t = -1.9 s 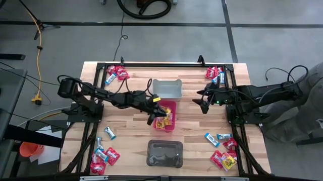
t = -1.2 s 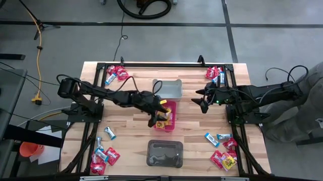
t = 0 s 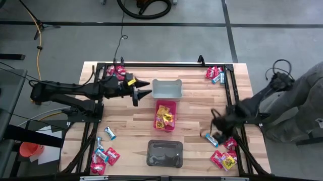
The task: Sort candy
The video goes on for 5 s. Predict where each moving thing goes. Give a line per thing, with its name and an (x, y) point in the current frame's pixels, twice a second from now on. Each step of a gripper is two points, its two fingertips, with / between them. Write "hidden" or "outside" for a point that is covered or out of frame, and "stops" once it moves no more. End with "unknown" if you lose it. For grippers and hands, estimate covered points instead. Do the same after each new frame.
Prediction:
yellow candy packet: (228, 161) (228, 161) (229, 160) (226, 160) (205, 145) (168, 106) (167, 103) (164, 106) (162, 111) (166, 108) (166, 108)
robot's left gripper: (150, 84)/(152, 90) (148, 81)/(151, 88) (148, 81)/(151, 88) (147, 79)/(150, 85) (139, 71)/(141, 79) (141, 75)/(142, 82) (148, 84)/(148, 92) (148, 83)/(148, 91) (148, 84)/(148, 91) (147, 83)/(149, 89) (124, 74)/(131, 76)
robot's right gripper: (220, 146)/(227, 141) (225, 159)/(233, 155) (224, 157)/(231, 153) (228, 158)/(228, 158) (202, 144)/(202, 144) (172, 105)/(172, 105) (172, 101)/(172, 101) (168, 104)/(168, 104) (167, 109)/(167, 107) (168, 99)/(171, 91) (181, 83)/(186, 76)

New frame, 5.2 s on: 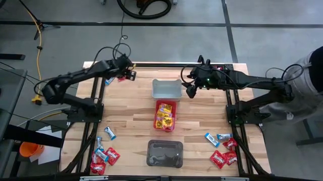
red candy packet: (123, 75) (123, 75) (123, 75) (124, 75) (130, 70) (143, 76) (157, 94) (158, 102) (160, 123) (162, 148) (158, 158)
robot's left gripper: (121, 72)/(128, 74) (123, 75)/(130, 77) (120, 74)/(126, 75) (122, 78)/(122, 78) (124, 66)/(124, 66) (143, 76)/(143, 76) (156, 97)/(156, 97) (157, 99)/(157, 99) (157, 123)/(157, 123) (162, 149)/(162, 149) (160, 151)/(159, 156)

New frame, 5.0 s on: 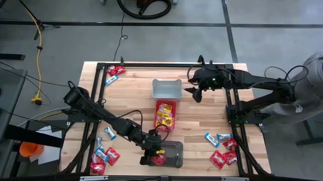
red candy packet: hidden (211, 73) (211, 73) (211, 73) hidden (211, 73) (211, 73) (212, 73) (204, 64) (190, 76) (176, 94)
robot's left gripper: (160, 151)/(159, 156) (155, 118)/(154, 126) (152, 103)/(152, 109) (153, 94)/(154, 99) (153, 91)/(154, 97) (153, 94)/(153, 100) (153, 94)/(153, 100) (153, 94)/(153, 100) (153, 94)/(153, 100) (153, 97)/(152, 103) (153, 97)/(152, 103)
robot's right gripper: (185, 89)/(188, 82) (187, 97)/(190, 91) (187, 98)/(190, 91) (188, 99)/(190, 91) (197, 84)/(205, 82) (208, 68)/(216, 68) (205, 74)/(212, 74) (209, 76)/(210, 75) (204, 67)/(204, 67) (192, 74)/(192, 74) (176, 97)/(176, 97)

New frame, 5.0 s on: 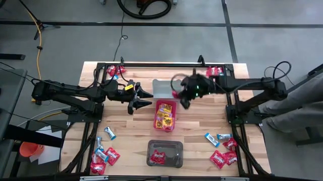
red candy packet: (176, 94) (170, 120) (170, 124) (172, 129) (174, 146) (171, 153) (175, 153) (165, 151) stops
robot's right gripper: (176, 97)/(176, 97) (173, 121)/(173, 121) (173, 123)/(173, 123) (174, 128)/(174, 128) (177, 150)/(177, 150) (173, 155)/(173, 152) (179, 155)/(176, 146) (178, 150)/(174, 141) (181, 117)/(181, 107) (178, 103)/(179, 95) (176, 104)/(177, 95)

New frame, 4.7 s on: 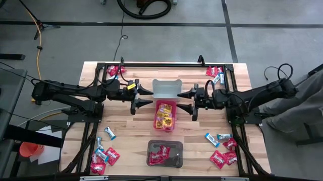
red candy packet: (113, 70) (113, 70) (113, 70) (113, 70) (119, 71) (131, 72) (142, 73) (151, 93) (158, 98) (157, 109) (156, 134)
robot's left gripper: (154, 94)/(153, 101) (152, 88)/(154, 94) (126, 62)/(132, 63) (119, 71)/(124, 71) (120, 70)/(123, 70) (126, 72)/(126, 72) (139, 64)/(139, 64) (151, 95)/(151, 95) (158, 100)/(158, 100) (156, 112)/(156, 112) (152, 138)/(152, 138)
robot's right gripper: (176, 104)/(177, 95) (176, 104)/(177, 95) (176, 103)/(178, 94) (176, 102)/(178, 94) (176, 102)/(178, 94) (176, 102)/(178, 95) (177, 97)/(178, 90) (178, 97)/(178, 89) (178, 101)/(178, 92) stops

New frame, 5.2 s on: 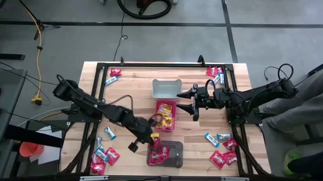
robot's left gripper: (154, 144)/(154, 144) (154, 147)/(153, 150) (152, 138)/(149, 145) (149, 96)/(148, 104) (149, 93)/(148, 100) stops
robot's right gripper: (176, 105)/(177, 96) (176, 106)/(177, 97) (176, 106)/(177, 97) (176, 103)/(177, 95) (176, 101)/(177, 92) (176, 102)/(176, 93) (176, 107)/(176, 100) (197, 142)/(200, 139) (215, 160)/(221, 155) (215, 159)/(222, 154) (217, 156)/(218, 156)

